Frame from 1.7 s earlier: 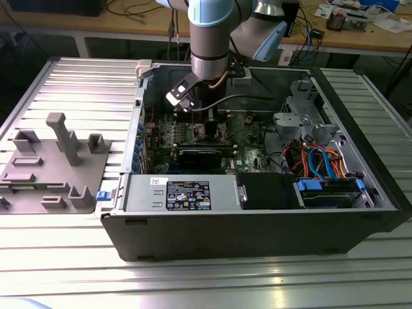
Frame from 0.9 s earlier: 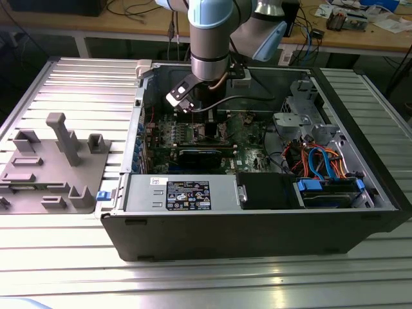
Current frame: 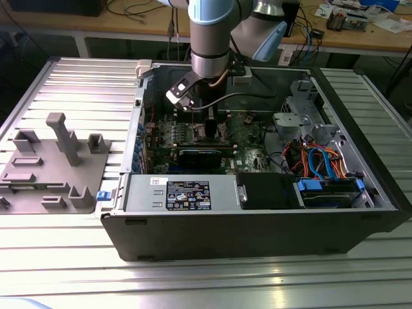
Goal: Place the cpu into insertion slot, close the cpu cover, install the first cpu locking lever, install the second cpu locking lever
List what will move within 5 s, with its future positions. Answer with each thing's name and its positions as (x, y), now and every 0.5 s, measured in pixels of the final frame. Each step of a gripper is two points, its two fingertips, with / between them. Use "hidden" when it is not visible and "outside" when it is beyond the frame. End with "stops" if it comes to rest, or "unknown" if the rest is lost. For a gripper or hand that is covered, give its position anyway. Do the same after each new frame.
gripper: (210, 139)/(208, 125) (210, 135)/(209, 123) (210, 132)/(209, 127) (209, 130)/(209, 130) (209, 130)/(209, 130) (209, 130)/(209, 130) (209, 130)/(209, 130) (209, 129)/(209, 129) (209, 125)/(209, 125) stops

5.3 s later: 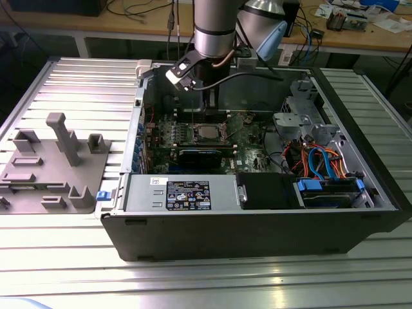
gripper: (209, 119)/(209, 119) (209, 115)/(209, 115) (210, 114)/(210, 114) (211, 114)/(211, 114) (211, 112)/(211, 112) (211, 112)/(211, 112) (217, 112)/(217, 112) (223, 112)/(222, 112) (225, 112)/(225, 112) (228, 112)/(228, 112) (230, 113)/(230, 113)

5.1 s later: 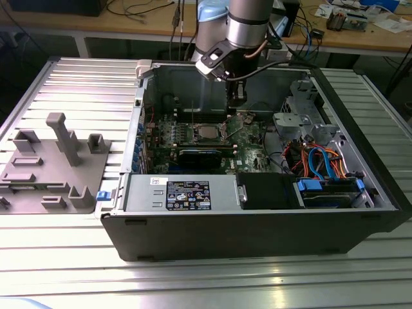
gripper: (231, 113)/(231, 113) (233, 114)/(233, 114) (235, 114)/(235, 114) (240, 114)/(240, 114) (244, 115)/(244, 115) (249, 116)/(249, 115) (251, 116)/(251, 116) (250, 119)/(250, 119) stops

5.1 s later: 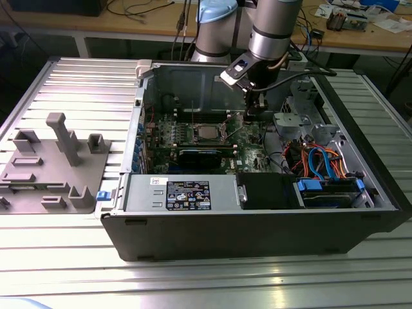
metal CPU socket cover: (233, 125) (233, 124) (231, 124) (230, 123) (229, 123) (228, 122) stops
gripper: (249, 120)/(248, 120) (248, 120)/(248, 120) (245, 120)/(245, 120) (242, 120)/(242, 119) (240, 120)/(240, 119) (238, 120)/(238, 119) (238, 120)/(238, 119) (235, 120)/(235, 119) stops

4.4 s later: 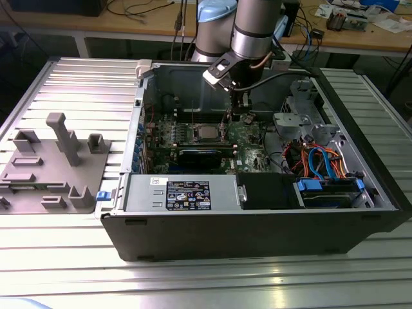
metal CPU socket cover: (226, 122) (226, 121) (223, 123) (217, 126) (212, 130) (209, 133) stops
gripper: (235, 119)/(235, 119) (234, 120)/(234, 119) (233, 120)/(233, 119) (230, 120)/(230, 119) (229, 120)/(229, 119) (228, 120)/(228, 120) (220, 122)/(220, 121) (208, 124)/(208, 124) (203, 126)/(203, 126) (202, 128)/(202, 128) (201, 130)/(201, 129)

